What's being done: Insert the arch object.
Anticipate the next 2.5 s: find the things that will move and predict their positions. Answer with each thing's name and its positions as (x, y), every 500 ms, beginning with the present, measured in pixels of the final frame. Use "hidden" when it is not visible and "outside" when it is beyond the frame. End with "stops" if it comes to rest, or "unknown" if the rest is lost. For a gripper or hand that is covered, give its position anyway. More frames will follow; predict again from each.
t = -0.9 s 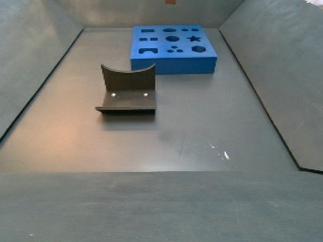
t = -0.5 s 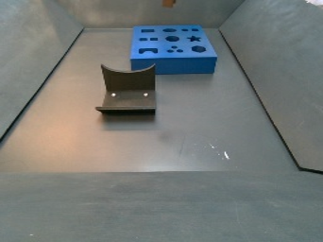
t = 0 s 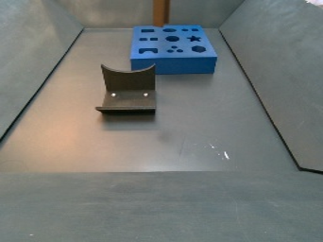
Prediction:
brown arch peg: (161, 13) (157, 13) (151, 20) (148, 24) (148, 26) (148, 29)

